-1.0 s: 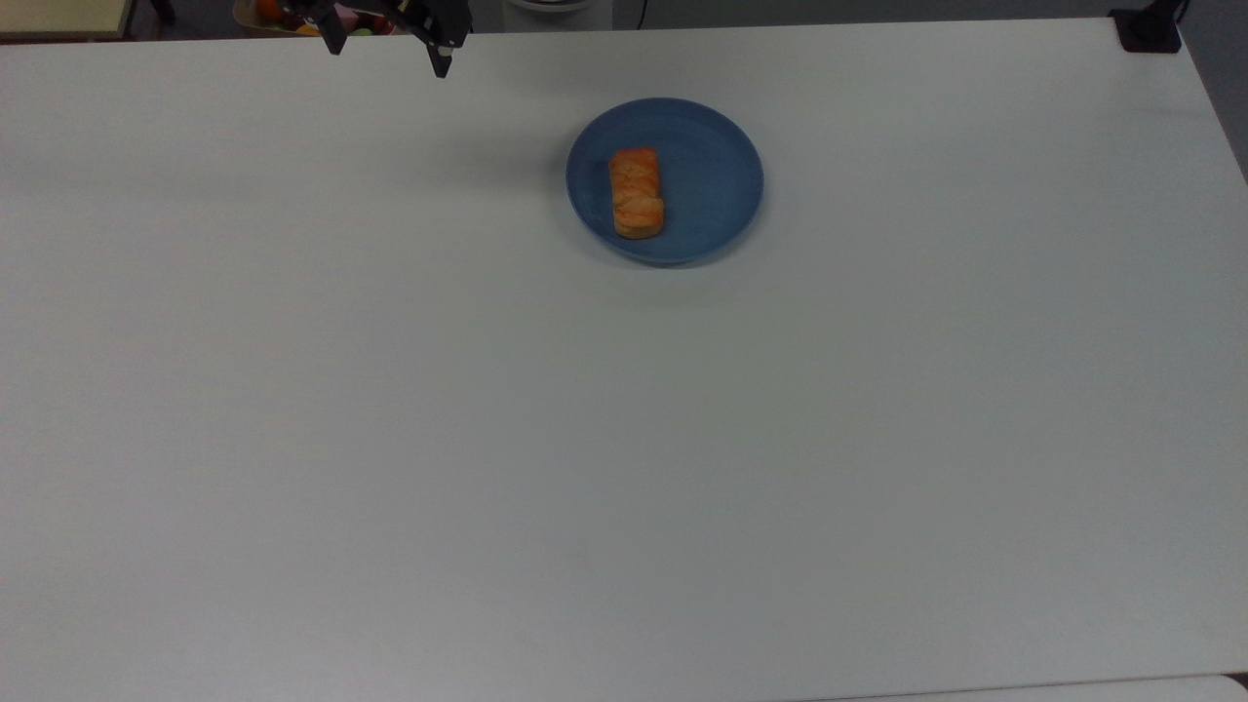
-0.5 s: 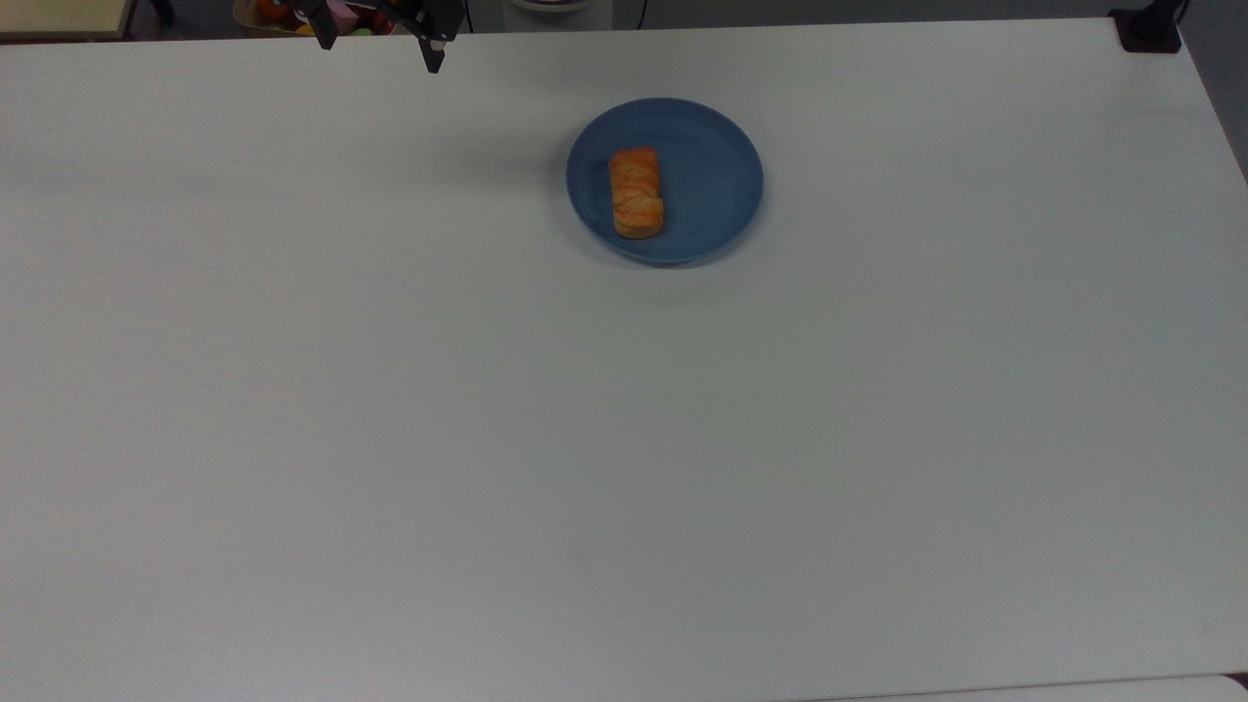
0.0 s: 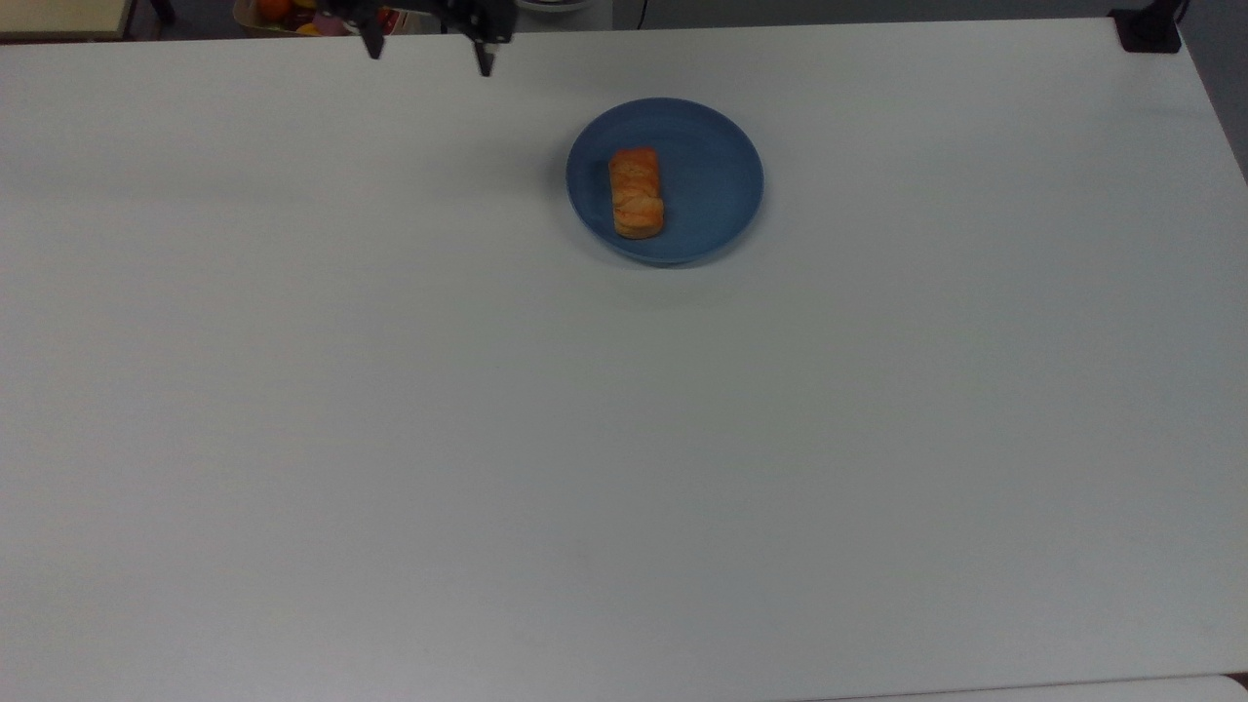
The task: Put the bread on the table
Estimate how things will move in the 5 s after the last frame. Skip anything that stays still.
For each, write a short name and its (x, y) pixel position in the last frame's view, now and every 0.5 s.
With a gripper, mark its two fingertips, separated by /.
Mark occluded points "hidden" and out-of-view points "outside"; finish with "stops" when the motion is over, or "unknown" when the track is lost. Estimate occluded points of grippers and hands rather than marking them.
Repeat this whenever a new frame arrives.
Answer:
golden bread pastry: (636, 193) (636, 193) (636, 193) (636, 193) (636, 193) (636, 193) (642, 193) (651, 177) (624, 120) (521, 59) (376, 61)
black two-finger gripper: (374, 57)/(486, 74) (521, 68)/(634, 72) (569, 90)/(675, 92) (562, 162)/(655, 164) (581, 181)/(667, 186) (599, 195)/(678, 203) (630, 199)/(653, 201) (639, 184)/(661, 184) (612, 119)/(637, 121) (505, 50)/(534, 53) (361, 47)/(388, 54)

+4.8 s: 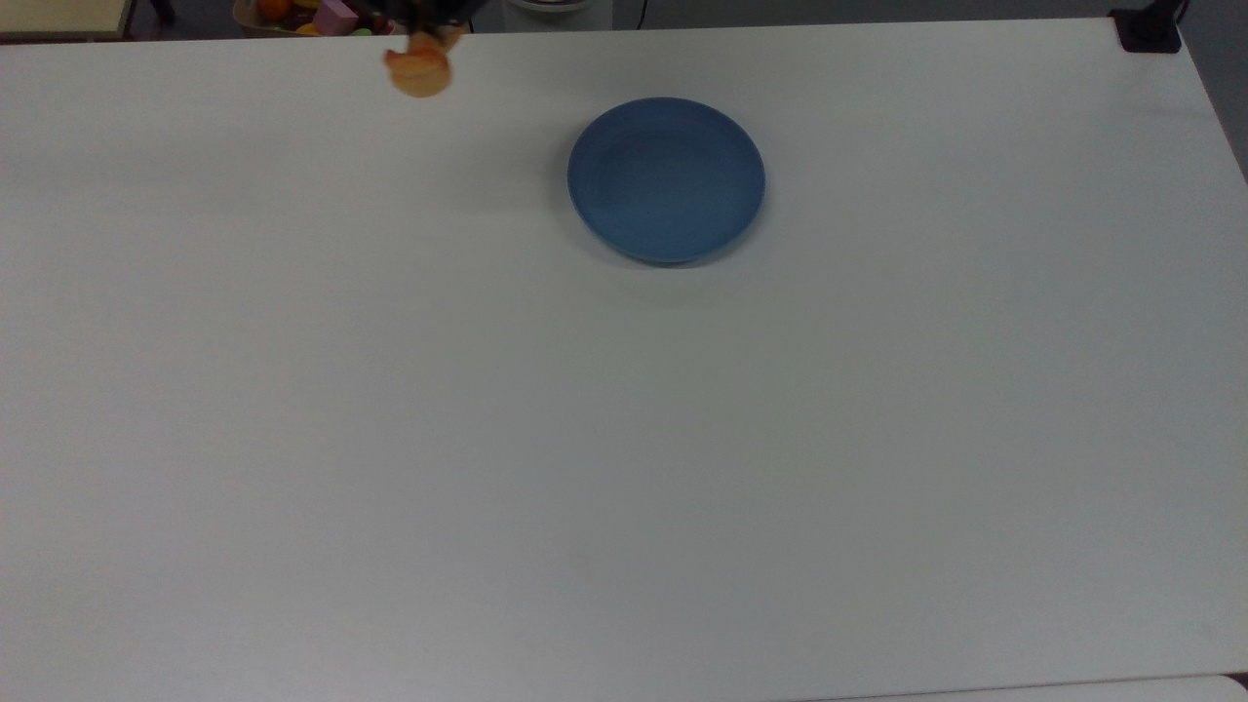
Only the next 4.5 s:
golden bread pastry: (427, 53) (261, 80) (220, 127) (212, 173) (228, 195) (218, 207) stops
black two-finger gripper: (411, 39)/(439, 45) (246, 64)/(273, 74) (206, 119)/(232, 128) (197, 172)/(225, 180) (209, 197)/(257, 205) (195, 205)/(285, 219) (183, 189)/(276, 205) (196, 125)/(297, 143) (267, 65)/(380, 85) (279, 18)/(396, 37)

